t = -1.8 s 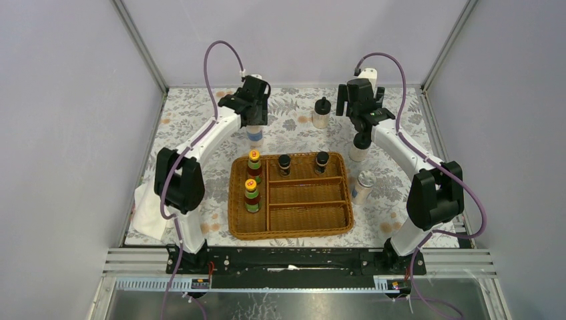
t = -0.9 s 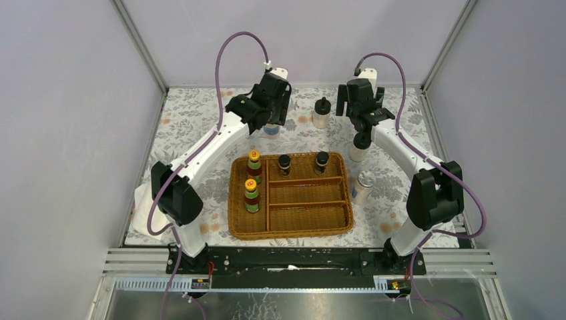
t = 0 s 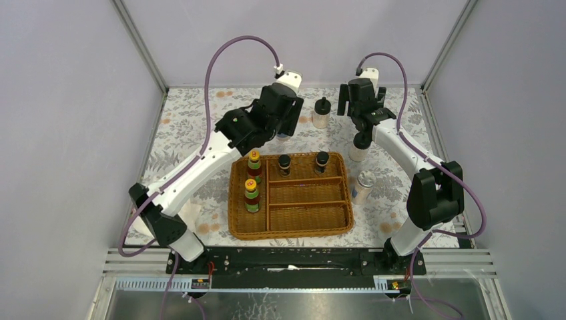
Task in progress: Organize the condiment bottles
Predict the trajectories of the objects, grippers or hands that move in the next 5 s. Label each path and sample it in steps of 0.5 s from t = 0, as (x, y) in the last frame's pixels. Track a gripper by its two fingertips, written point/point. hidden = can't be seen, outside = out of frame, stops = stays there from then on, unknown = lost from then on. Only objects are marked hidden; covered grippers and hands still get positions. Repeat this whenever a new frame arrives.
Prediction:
blue-label jar with silver lid: (284, 126) hidden (288, 154) (291, 160) (292, 169) (286, 177) (287, 182) (287, 184) stops
robot's left gripper: (273, 113)/(291, 120) (279, 120)/(298, 128) (284, 134)/(302, 145) (288, 144)/(305, 155) (288, 154)/(305, 165) (280, 162)/(297, 172) (279, 168)/(296, 177) (279, 173)/(296, 181) (279, 175)/(296, 183) stops

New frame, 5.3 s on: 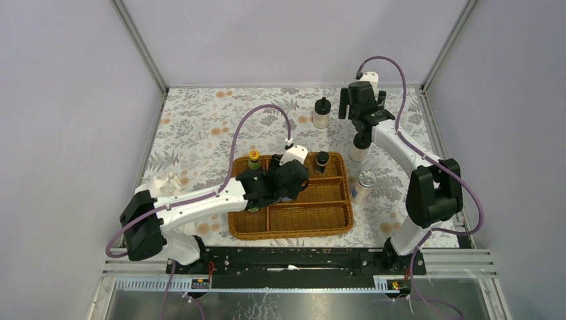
robot's left gripper: (279, 178)/(296, 186) (279, 179)/(296, 187) (280, 179)/(297, 186) (280, 179)/(297, 186) (278, 177)/(300, 186) (280, 168)/(304, 177) (286, 119)/(316, 125) (283, 102)/(314, 108) stops
robot's right gripper: (348, 110)/(373, 112) (348, 110)/(373, 112) (348, 110)/(373, 112) (348, 111)/(372, 113) (348, 111)/(372, 113) (348, 110)/(372, 112) (338, 89)/(362, 91) (324, 88)/(347, 88) (318, 93)/(339, 92) (314, 100)/(335, 98) (313, 104)/(334, 102)

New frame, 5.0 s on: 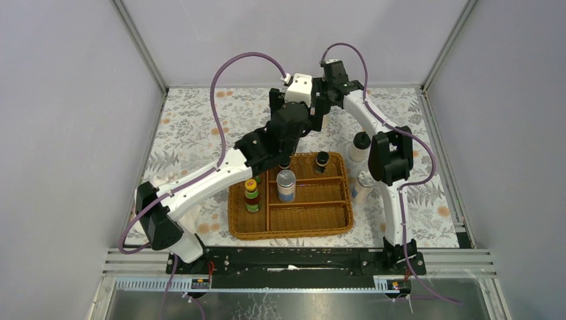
clear shaker with black spout cap: (322, 113) (322, 113) (322, 113) (322, 112) (322, 105) (320, 108) (317, 136) (315, 172) (311, 195) (302, 211) hidden
robot's left gripper: (287, 102)/(316, 107) (285, 102)/(314, 107) (285, 102)/(314, 106) (284, 106)/(313, 110) (262, 93)/(293, 95) (243, 74)/(274, 72) (237, 73)/(267, 71) (234, 74)/(265, 74) (234, 76)/(264, 75) stops
robot's right gripper: (313, 104)/(334, 102) (314, 109)/(330, 107) (315, 109)/(330, 107) (316, 109)/(332, 107) (316, 100)/(332, 97) (313, 98)/(331, 94) (310, 132)/(330, 124) (309, 175)/(326, 163) (310, 197)/(326, 183) (296, 214)/(310, 198) (287, 215)/(300, 200)

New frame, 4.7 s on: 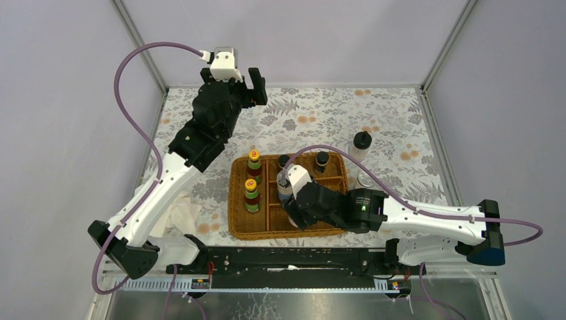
clear shaker with black spout cap: (297, 214) hidden hidden hidden hidden hidden (286, 216) stops
robot's right gripper: (291, 214)/(304, 199) (284, 216)/(297, 200) (280, 217)/(293, 201) stops

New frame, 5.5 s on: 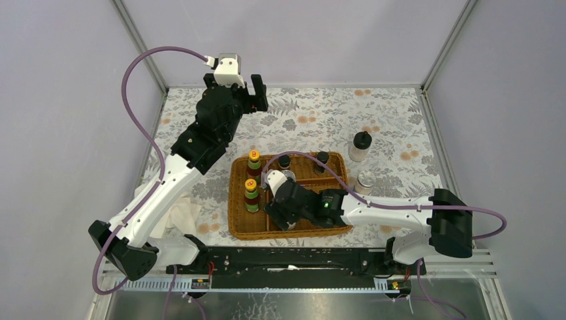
robot's left gripper: (235, 85)/(265, 85) (235, 85)/(265, 85) (235, 85)/(265, 85) (235, 85)/(265, 85) (235, 85)/(265, 85) (235, 85)/(265, 86) (235, 87)/(265, 88) (237, 92)/(266, 92) (239, 95)/(268, 96) (241, 99)/(269, 101) (242, 105)/(270, 107)
robot's right gripper: (276, 218)/(289, 201) (276, 218)/(290, 201) (276, 216)/(290, 198) (277, 212)/(291, 195) (278, 210)/(293, 192) (286, 204)/(302, 186) (296, 195)/(314, 179) (314, 182)/(335, 170) (341, 168)/(366, 164) (353, 133)/(379, 132) (356, 102)/(380, 104)

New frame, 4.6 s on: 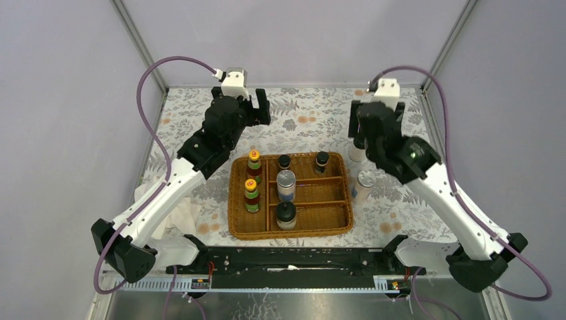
robot's left gripper: (241, 100)/(269, 102) (243, 107)/(271, 109) (244, 108)/(271, 110) (244, 109)/(271, 111) (245, 109)/(272, 111) (279, 118)/(300, 132) (329, 154)/(341, 180) (349, 180)/(357, 207) (358, 174)/(368, 201) (354, 159)/(364, 183) (360, 162)/(368, 186)
robot's right gripper: (358, 120)/(384, 121) (357, 105)/(380, 108) (360, 114)/(383, 121) (361, 129)/(383, 137) (370, 158)/(392, 166) (382, 146)/(406, 158) (400, 118)/(422, 135) (409, 106)/(427, 124) (403, 96)/(421, 114) (400, 91)/(418, 107) (397, 90)/(415, 106)

